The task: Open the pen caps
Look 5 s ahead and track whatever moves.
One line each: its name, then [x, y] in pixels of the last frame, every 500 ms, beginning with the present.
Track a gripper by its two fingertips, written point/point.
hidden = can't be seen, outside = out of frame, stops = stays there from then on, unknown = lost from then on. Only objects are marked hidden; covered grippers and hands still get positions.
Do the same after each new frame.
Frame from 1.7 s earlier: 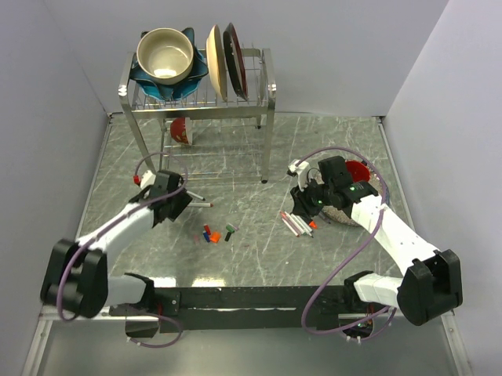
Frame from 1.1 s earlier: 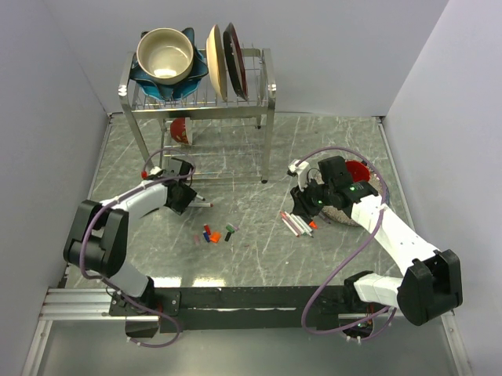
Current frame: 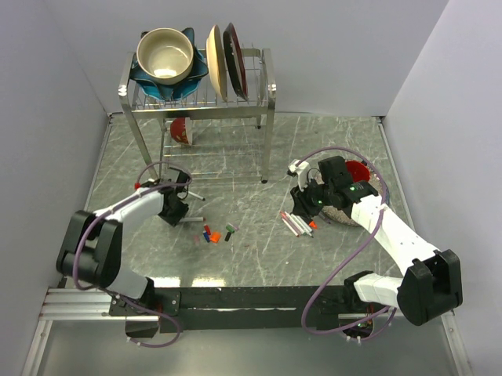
white pen with red cap: [189, 220] [186, 225] [183, 232] [184, 230] [185, 228] [194, 224] [208, 221] [242, 225] [263, 217] [282, 210] hidden
small pink pen cap: [196, 239] [196, 239] [191, 258] [186, 274] [186, 278] [188, 269] [191, 261] [191, 259] hidden hidden hidden
robot's left gripper: [177, 222]/[182, 217] [171, 230]/[178, 222] [173, 228]/[174, 227] [174, 221]/[176, 219] [175, 222]/[176, 220] [180, 223]/[181, 221] [201, 212]/[202, 211] [240, 215]/[241, 215] [270, 202]/[271, 202] [276, 201]/[284, 201] [277, 197]/[284, 198]
robot's right gripper: [293, 212]/[297, 207] [293, 212]/[297, 207] [293, 212]/[297, 207] [293, 212]/[297, 207] [293, 212]/[297, 207] [293, 212]/[297, 207] [289, 215]/[293, 209] [278, 226]/[279, 217] [275, 225]/[277, 214] [278, 216]/[278, 216] [279, 225]/[279, 224]

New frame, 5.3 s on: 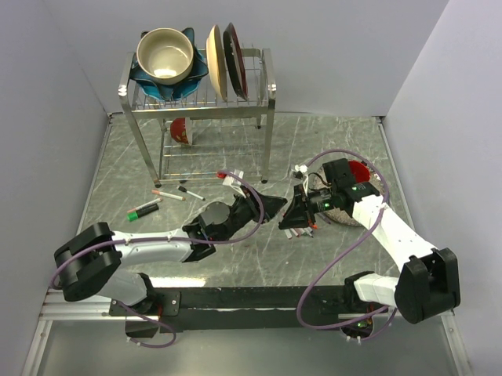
white pen with red cap: hidden [276, 224] [292, 211] [311, 215] stops
robot's left gripper: [282, 199]/[286, 200] [256, 199]/[257, 199] [200, 206]/[200, 205] [199, 230]/[200, 229] [209, 231]/[210, 231] [226, 228]/[227, 228] [225, 228]/[230, 229] [216, 221]/[233, 222] [191, 200]/[201, 192] [196, 204]/[203, 198] [196, 201]/[203, 196]
robot's right gripper: [279, 225]/[279, 224] [274, 227]/[274, 226] [289, 217]/[290, 216] [307, 211]/[309, 210] [308, 214]/[313, 211] [305, 212]/[312, 207] stops

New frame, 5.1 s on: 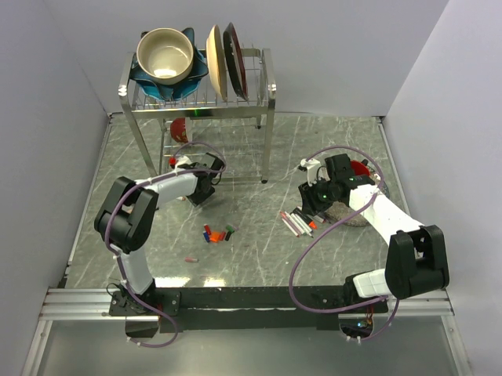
white pen with black cap: hidden hidden hidden [219, 209] [265, 209] [292, 199] [297, 197] [294, 204] hidden hidden hidden
robot's left gripper: [196, 201]/[203, 195] [196, 198]/[196, 197] [194, 215]/[194, 215] [218, 220]/[218, 220] [261, 222]/[261, 222] [294, 215]/[294, 215] [293, 210]/[300, 213] [278, 194]/[293, 202] [296, 196]/[304, 200] [301, 197]/[301, 197] [235, 155]/[236, 154]
robot's right gripper: [303, 212]/[310, 207] [302, 212]/[310, 206] [302, 211]/[310, 206] [299, 211]/[306, 205] [290, 214]/[299, 197] [290, 199]/[298, 192] [291, 198]/[291, 198] [290, 211]/[290, 210] [290, 215]/[290, 214] [290, 215]/[290, 214] [284, 220]/[284, 220]

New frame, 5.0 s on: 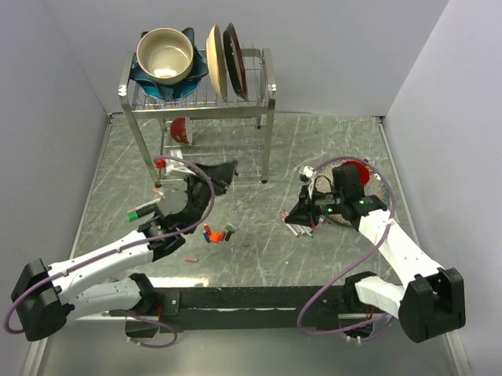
white pen with peach cap: [167, 197] [167, 197] [167, 197] [167, 197] [167, 197] [167, 197] [167, 197] hidden [167, 197] hidden [177, 201]
robot's left gripper: [235, 161]/[235, 161] [207, 209]/[208, 208] [197, 229]/[198, 228] [196, 236]/[197, 235] [193, 239]/[202, 232] [174, 225]/[188, 209] [170, 201]/[177, 191] [172, 207]/[179, 199] [173, 205]/[176, 202] [170, 207]/[172, 206] [185, 213]/[186, 211]
robot's right gripper: [285, 219]/[285, 218] [302, 210]/[303, 209] [308, 214]/[310, 213] [307, 215]/[312, 212] [304, 212]/[309, 208] [303, 210]/[308, 206] [302, 208]/[307, 204] stops

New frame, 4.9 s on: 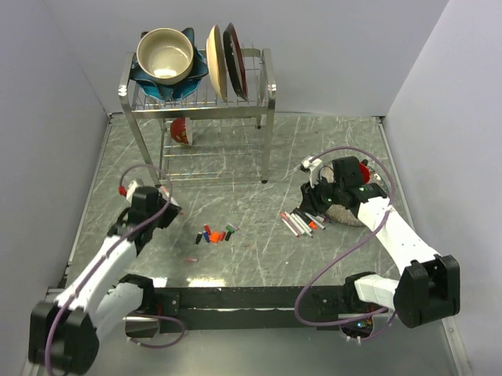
white pen with peach cap: [171, 200] [229, 202] [273, 198] [289, 197] [293, 197] [295, 195] [294, 198] [293, 204] hidden [292, 209] [292, 211]
robot's left gripper: [178, 210]/[180, 208] [232, 222]/[233, 221] [276, 208]/[278, 209] [288, 215]/[289, 215] [285, 210]/[286, 210] [289, 210]/[291, 210] [289, 211]/[298, 213] [283, 195]/[293, 198] [296, 195]/[296, 195] [280, 191]/[280, 191] [222, 169]/[222, 169]
robot's right gripper: [300, 208]/[304, 204] [290, 209]/[293, 203] [283, 209]/[286, 204] [283, 202]/[287, 198] [289, 200]/[294, 194] [288, 198]/[293, 194] [289, 199]/[289, 199] [289, 210]/[289, 209] [289, 211]/[290, 210] [284, 208]/[285, 207] [288, 210]/[289, 209]

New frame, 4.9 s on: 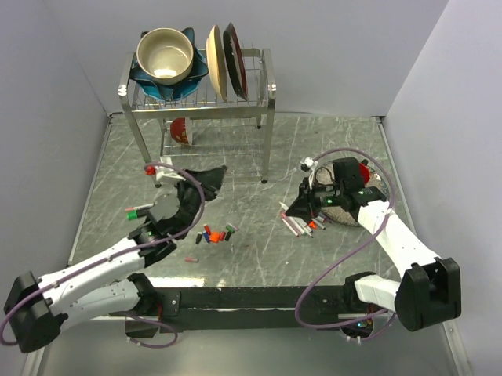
white pen with peach cap: [289, 211] [308, 212] [316, 217] stops
robot's left gripper: [224, 166]/[224, 166] [202, 213]/[203, 213] [199, 233]/[199, 232] [197, 239]/[197, 238] [197, 240]/[197, 239] [193, 239]/[194, 239] [192, 238]/[196, 235] [177, 233]/[195, 218] [153, 213]/[161, 197] [146, 213]/[151, 201] [147, 212]/[150, 205]
robot's right gripper: [286, 212]/[287, 210] [307, 208]/[308, 207] [310, 213]/[312, 212] [310, 216]/[313, 214] [309, 216]/[313, 214] [306, 214]/[310, 210] [305, 213]/[309, 210] [301, 210]/[306, 206] [295, 211]/[299, 206] stops

